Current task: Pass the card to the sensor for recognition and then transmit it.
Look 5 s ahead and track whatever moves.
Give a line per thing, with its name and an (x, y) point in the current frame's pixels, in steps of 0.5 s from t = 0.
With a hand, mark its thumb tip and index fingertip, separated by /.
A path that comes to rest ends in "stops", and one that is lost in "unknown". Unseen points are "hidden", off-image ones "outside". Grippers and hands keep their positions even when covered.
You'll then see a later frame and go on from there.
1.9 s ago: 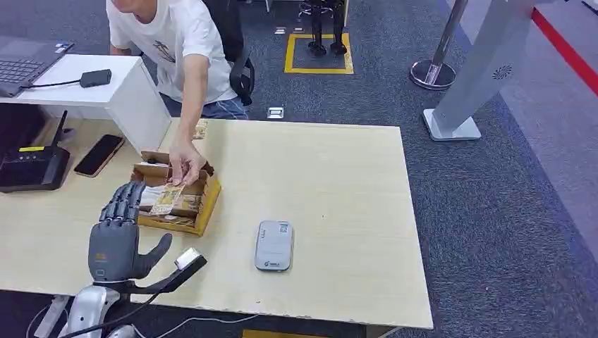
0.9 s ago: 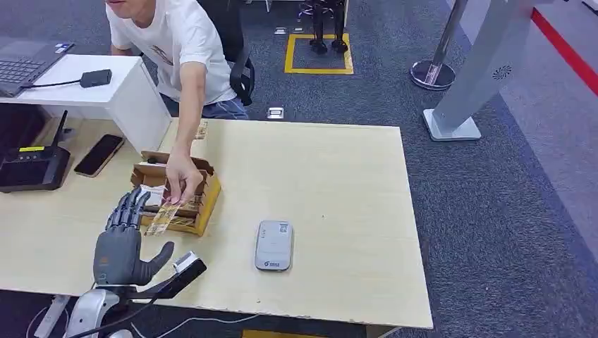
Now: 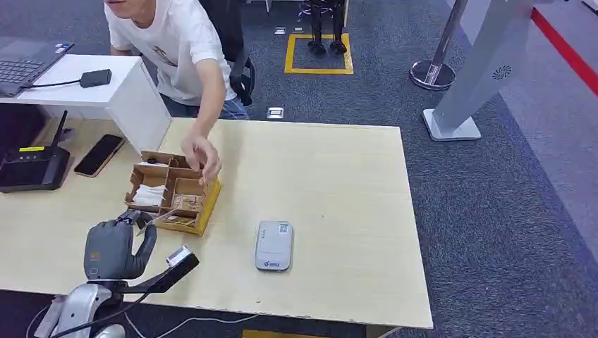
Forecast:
yellow patterned card: (157, 219) (159, 213) (170, 191) (194, 182) (221, 186) (248, 191) (273, 207) (289, 230) (278, 213) (265, 187) (224, 187)
left robot hand: (151, 226)/(149, 218) (152, 219)/(151, 212) (164, 196)/(162, 189) (189, 187)/(183, 178) (216, 191)/(213, 181) (244, 194)/(243, 185) (269, 209)/(270, 200) (283, 232)/(286, 223) (275, 214)/(277, 204) (262, 190)/(264, 180) (219, 191)/(221, 182)
human hand on the right: (195, 169)/(203, 182) (212, 112)/(214, 121) (240, 138)/(244, 144) (236, 140)/(241, 146) (227, 152)/(233, 160) (217, 163)/(225, 173) (211, 172)/(219, 184) stops

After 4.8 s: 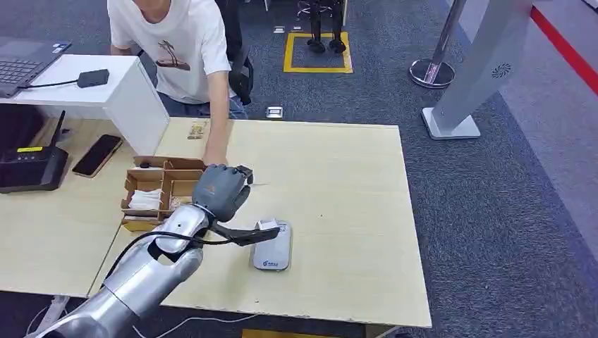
yellow patterned card: (249, 184) (185, 191) (149, 252) (213, 268) (214, 209) (219, 213) (233, 215) (244, 209) (245, 209) (273, 218) (281, 232)
left robot hand: (248, 188)/(250, 178) (177, 197)/(177, 189) (143, 266)/(141, 258) (206, 280)/(204, 272) (211, 219)/(210, 210) (218, 220)/(220, 211) (231, 220)/(234, 211) (240, 215)/(244, 206) (241, 215)/(246, 206) (269, 224)/(275, 215) (277, 237)/(281, 230)

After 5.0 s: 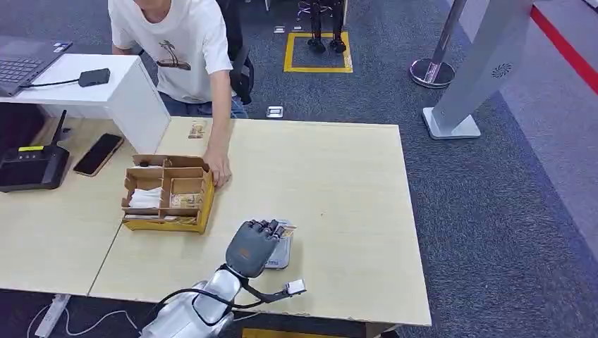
yellow patterned card: (281, 232) (274, 234) (264, 234) (265, 237) (272, 241) (278, 242) (283, 242) (236, 183) (185, 149) (169, 148) (177, 140)
left robot hand: (277, 237)/(281, 230) (268, 240)/(273, 232) (259, 241)/(263, 232) (259, 243)/(265, 234) (267, 246)/(273, 237) (273, 247)/(278, 239) (278, 247)/(283, 239) (232, 190)/(230, 182) (182, 157)/(178, 149) (163, 160)/(156, 148) (165, 168)/(143, 139)
human hand on the right: (209, 173)/(218, 186) (209, 173)/(218, 186) (209, 173)/(218, 186) (209, 173)/(218, 186) (209, 173)/(218, 186) (209, 173)/(218, 186) (209, 173)/(218, 187) (204, 156)/(214, 176) (190, 134)/(198, 157) (175, 138)/(176, 146) (182, 130)/(182, 139)

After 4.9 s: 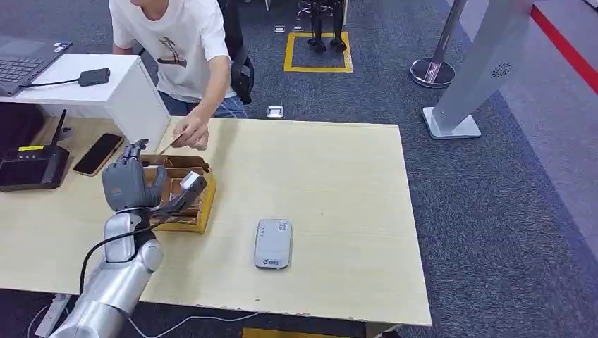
yellow patterned card: (171, 144) (202, 123) (211, 127) stops
left robot hand: (162, 167)/(146, 141) (177, 172)/(132, 131) (169, 167)/(133, 119) (183, 160)/(173, 100) (206, 187)/(201, 128) (216, 202)/(211, 144) (187, 212)/(175, 157) (157, 223)/(138, 170) (166, 206)/(148, 153) (187, 193)/(173, 139) (200, 191)/(188, 136)
human hand on the right: (177, 134)/(175, 144) (206, 116)/(209, 120) (212, 116)/(221, 119) (213, 116)/(221, 120) (213, 118)/(221, 121) (212, 121)/(222, 123) (212, 122)/(224, 124) (212, 123)/(225, 125) (211, 123)/(223, 125) (205, 123)/(211, 130) (199, 123)/(200, 134)

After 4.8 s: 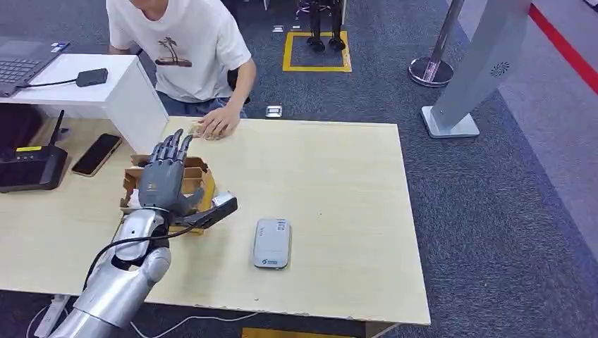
left robot hand: (201, 190)/(191, 135) (198, 192)/(183, 137) (195, 195)/(176, 139) (209, 193)/(193, 139) (201, 205)/(175, 157) (185, 222)/(160, 173) (169, 238)/(145, 189) (155, 244)/(136, 194) (148, 241)/(133, 193) (143, 222)/(136, 193) (140, 199)/(141, 194)

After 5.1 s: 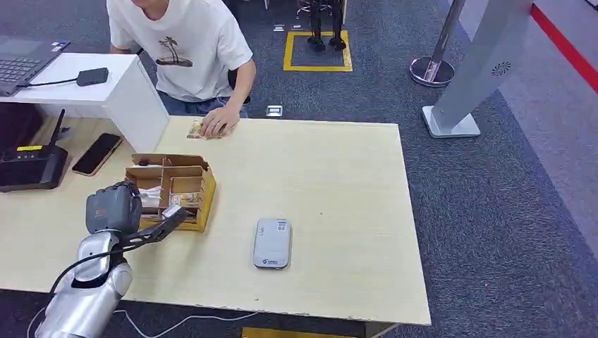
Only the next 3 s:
thin white card: (146, 195) (146, 191) (143, 188) (138, 182) (120, 162) (100, 132) (80, 133)
left robot hand: (138, 198)/(138, 191) (141, 194)/(141, 187) (141, 191)/(140, 183) (138, 185)/(137, 176) (125, 164)/(122, 156) (107, 134)/(101, 126) (86, 135)/(80, 127)
human hand on the right: (201, 124)/(203, 134) (201, 124)/(203, 134) (201, 124)/(203, 134) (201, 124)/(203, 134) (201, 124)/(203, 134) (183, 103)/(186, 114) (107, 116)/(115, 141)

